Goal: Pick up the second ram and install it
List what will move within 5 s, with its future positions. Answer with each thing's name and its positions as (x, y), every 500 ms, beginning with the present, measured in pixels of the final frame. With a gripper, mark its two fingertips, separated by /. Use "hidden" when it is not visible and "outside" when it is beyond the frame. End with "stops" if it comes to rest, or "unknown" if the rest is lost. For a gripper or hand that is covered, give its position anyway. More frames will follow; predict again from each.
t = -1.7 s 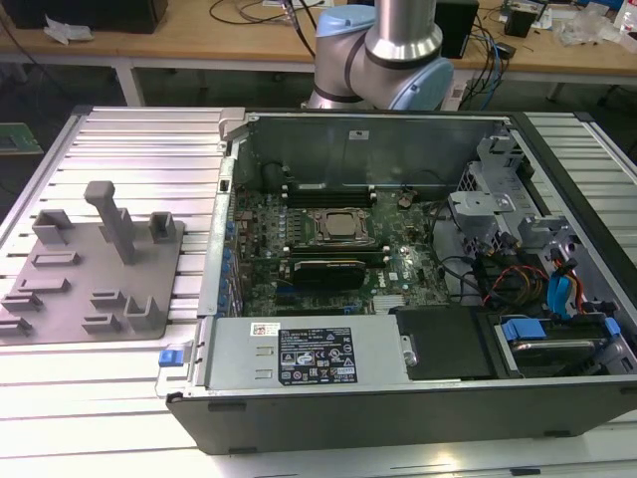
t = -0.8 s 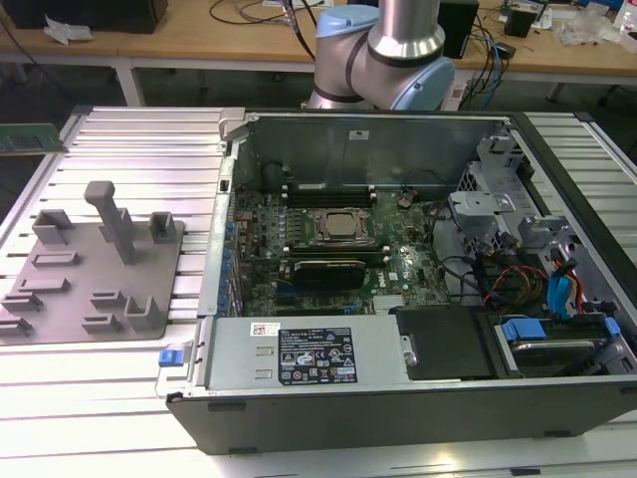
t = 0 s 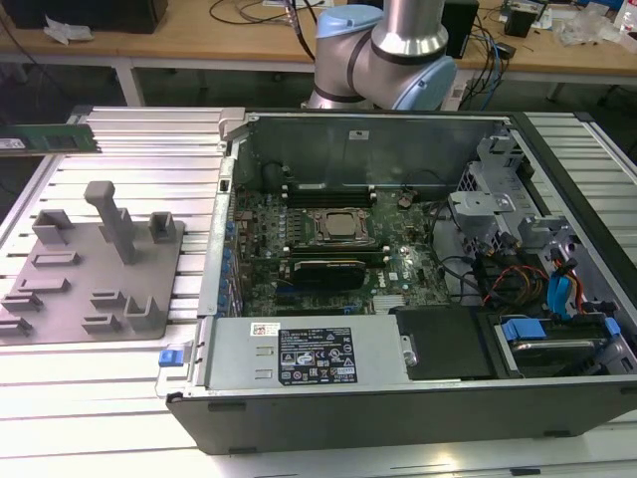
green RAM stick: (17, 139) (50, 140) (83, 140) (116, 140) (149, 140) (186, 141) (223, 141) (261, 141) (298, 141) (337, 144) (359, 145)
gripper: (22, 153)/(22, 153) (56, 153)/(56, 153) (86, 153)/(86, 153) (125, 152)/(125, 152) (155, 152)/(155, 152) (192, 152)/(192, 152) (232, 151)/(232, 151) (269, 151)/(269, 151) (296, 151)/(296, 151) (328, 151)/(328, 151) (354, 155)/(354, 155)

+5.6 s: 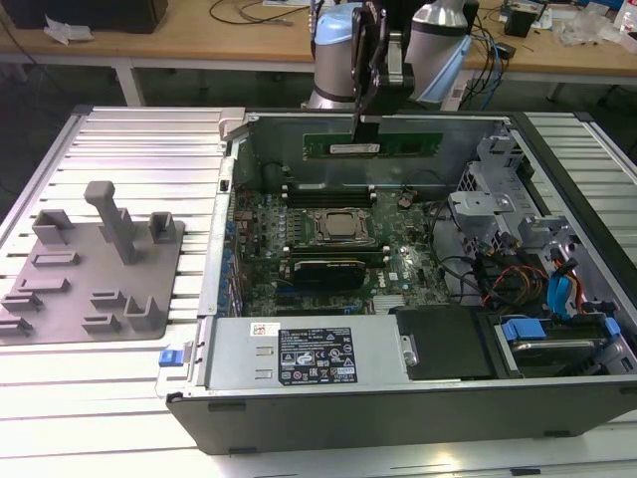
green RAM stick: (372, 145) (369, 147) (365, 148) (360, 150) (359, 153) (357, 157) (354, 161) (351, 166) (348, 171) (345, 177) (343, 183)
gripper: (361, 153)/(361, 153) (358, 153)/(358, 153) (354, 155)/(354, 155) (349, 157)/(349, 157) (347, 161)/(347, 161) (347, 164)/(347, 164) (343, 169)/(343, 169) (340, 171)/(340, 171) (336, 174)/(336, 174) (334, 179)/(334, 179) (332, 188)/(332, 188)

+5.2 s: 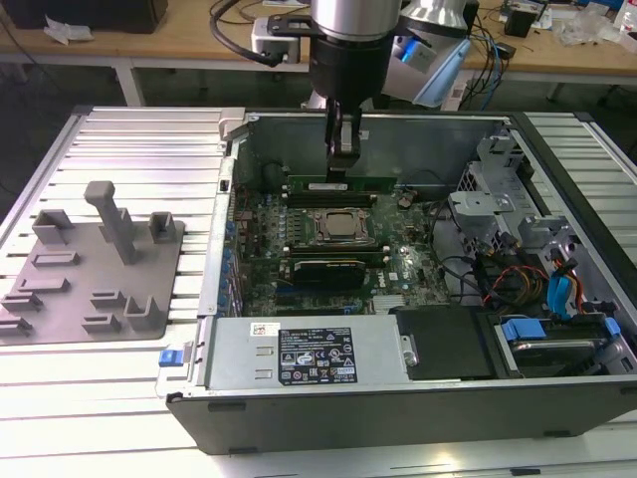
green RAM stick: (341, 185) (341, 191) (339, 195) (337, 198) (337, 198) (337, 198) (337, 199) (337, 204) (336, 211) (335, 217) (335, 223)
gripper: (332, 190)/(332, 190) (331, 197)/(331, 197) (330, 201)/(330, 201) (328, 202)/(328, 202) (328, 203)/(328, 203) (328, 203)/(328, 203) (328, 203)/(328, 203) (327, 209)/(327, 209) (326, 216)/(326, 216) (325, 224)/(325, 224) (326, 230)/(326, 230)

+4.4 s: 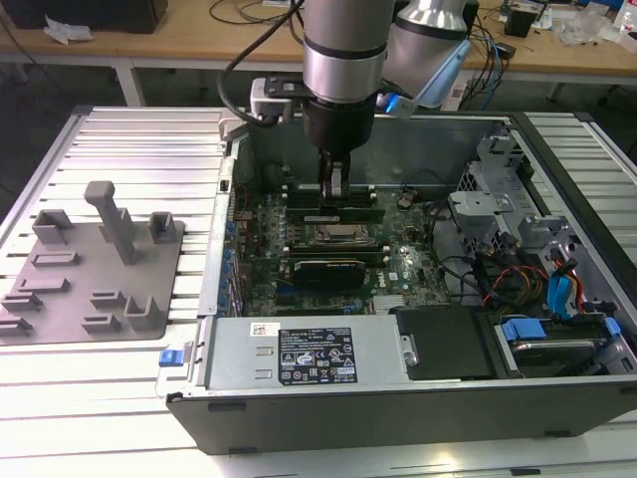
green RAM stick: (335, 216) (335, 222) (335, 227) (336, 231) (336, 237) (336, 240) stops
gripper: (326, 222)/(326, 222) (325, 229)/(325, 229) (327, 233)/(327, 233) (328, 237)/(328, 237) (328, 243)/(328, 243) stops

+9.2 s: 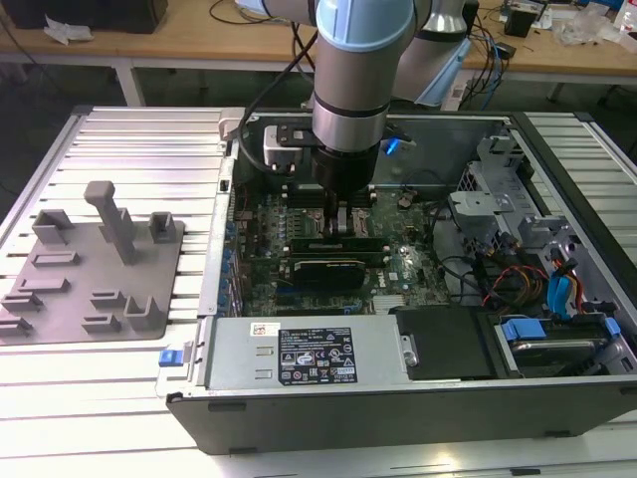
gripper: (329, 250)/(329, 250) (329, 252)/(329, 252) (329, 253)/(329, 253) (329, 254)/(329, 254) (329, 252)/(329, 256) (330, 240)/(331, 244) (332, 237)/(332, 241) (342, 237)/(343, 241) (345, 239)/(345, 239) stops

